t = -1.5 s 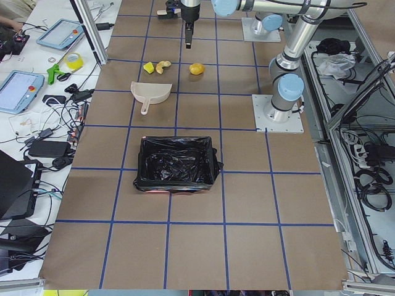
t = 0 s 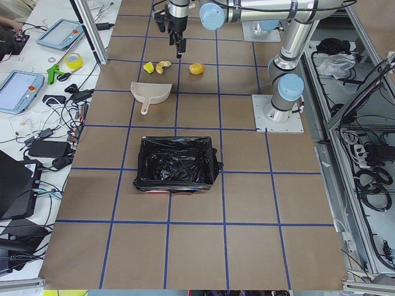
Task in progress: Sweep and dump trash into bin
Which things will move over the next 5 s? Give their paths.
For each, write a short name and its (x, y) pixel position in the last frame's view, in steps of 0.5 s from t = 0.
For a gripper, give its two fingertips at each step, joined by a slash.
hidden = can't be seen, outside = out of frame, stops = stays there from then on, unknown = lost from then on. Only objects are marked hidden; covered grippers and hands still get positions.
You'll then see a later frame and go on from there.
beige hand brush: (172, 12) (172, 12) (172, 12) (172, 12) (172, 12) (172, 12) (171, 10) (170, 8) (171, 14) (172, 21) (171, 33)
robot's left gripper: (178, 58)/(171, 47) (172, 64)/(157, 55) (169, 78)/(152, 72) (165, 90)/(148, 88) (158, 99)/(141, 96) (155, 103)/(139, 101) (155, 105)/(139, 103) (153, 106)/(143, 105) (151, 106)/(145, 105) (153, 107)/(147, 106) (154, 108)/(148, 107)
robot's right gripper: (193, 2)/outside (188, 2)/outside (188, 6)/outside (190, 10)/(187, 4) (191, 13)/(189, 7) (191, 12)/(190, 10) (191, 11)/(190, 9) (188, 8)/(188, 6) (188, 10)/(187, 7) (191, 22)/(191, 19) (190, 41)/(191, 39)

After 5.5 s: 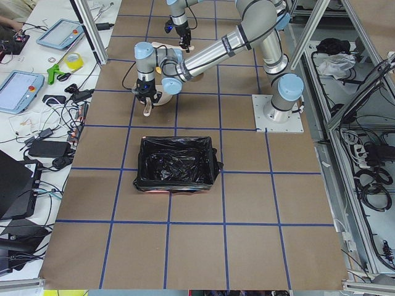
beige hand brush: (170, 48) (172, 53) (171, 57) (170, 62) (169, 67) (169, 72) (170, 76) (167, 71) (156, 59) (149, 62) (152, 70)
pale curved croissant: (162, 66) (162, 66) (161, 69) (160, 71) (159, 74) (156, 81) (152, 89) (150, 94) stops
robot's right gripper: (188, 53)/(189, 50) (189, 56)/(190, 53) (189, 61)/(190, 58) (189, 66)/(190, 63) (188, 73)/(188, 70) (189, 77)/(189, 74) (190, 85)/(190, 82) (186, 74)/(186, 71) (176, 54)/(175, 51) (170, 59)/(169, 56) (174, 69)/(174, 67)

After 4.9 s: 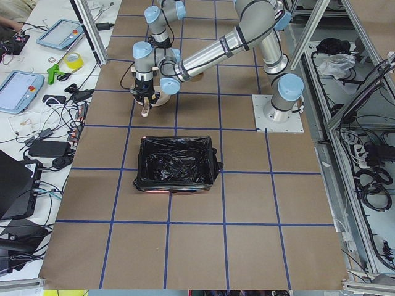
beige dustpan: (151, 96) (152, 96) (152, 95) (153, 95) (164, 93) (175, 91) (181, 91) stops
beige hand brush: (151, 70) (155, 63) (159, 56) (163, 49) (181, 49) (198, 49) (205, 52) (203, 59) (199, 67) (191, 73) (187, 67)
yellow and green sponge: hidden hidden hidden (147, 94) (158, 93) (170, 91) (177, 90) (179, 91) (180, 92) (178, 91) (174, 88)
pale curved croissant: (150, 94) (151, 93) (152, 93) (152, 92) (164, 90) (175, 88) (182, 88) (184, 89) (185, 90) (183, 89) (181, 88)
robot's left gripper: (150, 109)/(145, 108) (150, 108)/(144, 108) (150, 108)/(144, 107) (151, 107)/(146, 106) (161, 102)/(155, 102) (174, 101)/(168, 101) (186, 102)/(180, 102) (188, 104)/(183, 104) (186, 104)/(181, 104) stops
robot's right gripper: (173, 68)/(172, 65) (182, 79)/(181, 76) (181, 77)/(181, 74) (181, 54)/(181, 52) (202, 42)/(202, 39) (220, 43)/(220, 40) (227, 54)/(228, 51) (226, 65)/(228, 62) (221, 74)/(222, 71) (212, 87)/(213, 84) (209, 92)/(210, 89)

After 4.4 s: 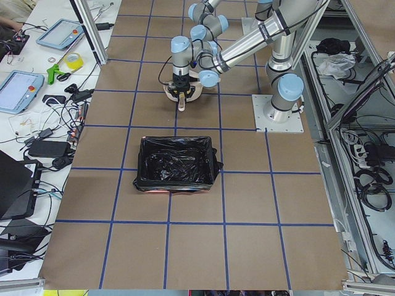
beige dustpan: (183, 92) (182, 91) (180, 90) (179, 88) (177, 84) (174, 85) (173, 92) (182, 112) (191, 132) (190, 148) (190, 163)
beige hand brush: (192, 75) (187, 69) (183, 62) (179, 53) (176, 32) (174, 18) (172, 8) (172, 10) stops
yellow and green sponge: (178, 91) (175, 89) (172, 86) (168, 82) (163, 73) (158, 72) (158, 78) (174, 103) (190, 128) (189, 143) (188, 158)
robot's left gripper: (185, 103)/(180, 103) (185, 103)/(179, 103) (182, 101)/(176, 101) (181, 101)/(175, 100) (179, 96)/(173, 95) (173, 92)/(166, 91) (169, 106)/(163, 105) (174, 127)/(167, 125) (181, 149)/(174, 146) (184, 168)/(177, 164) (176, 181)/(169, 177)
robot's right gripper: (214, 84)/(215, 81) (209, 93)/(210, 89) (210, 85)/(211, 82) (203, 63)/(204, 60) (199, 39)/(199, 37) (194, 18)/(194, 15) (191, 10)/(191, 8) (191, 11)/(191, 9) (190, 12)/(190, 10) (190, 13)/(190, 10) (187, 12)/(188, 6)

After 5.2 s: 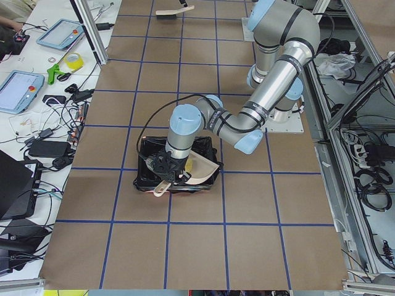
beige dustpan: (189, 170) (181, 171) (172, 172) (166, 173) (161, 170) (165, 152) (170, 125) (168, 103) (164, 92) (159, 91) (156, 93)
yellow and green sponge: (187, 164) (180, 164) (174, 163) (176, 156) (177, 154) hidden (177, 154) stops
orange oval bread roll: hidden hidden (174, 151) (183, 166) (185, 171) stops
robot's left gripper: (173, 185)/(166, 180) (165, 186)/(158, 181) (152, 179)/(146, 174) (145, 175)/(139, 169) (139, 171)/(134, 165) (144, 153)/(139, 147) (151, 127)/(145, 122) (156, 111)/(149, 108) (161, 104)/(154, 102) (158, 103)/(152, 102) (154, 105)/(148, 104)
robot's right gripper: (186, 8)/(186, 1) outside outside outside outside outside outside outside stops

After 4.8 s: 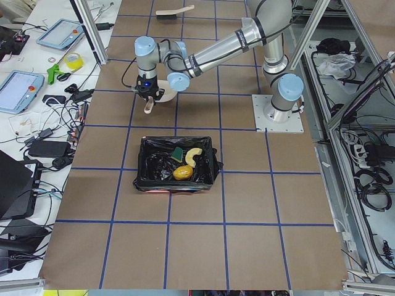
robot's left gripper: (155, 105)/(149, 104) (154, 104)/(148, 103) (150, 105)/(144, 104) (148, 106)/(142, 105) (149, 106)/(143, 105) (149, 106)/(144, 105) (150, 105)/(144, 105) (151, 104)/(143, 103) (151, 97)/(143, 95) (153, 87)/(143, 80) (157, 75)/(149, 63)

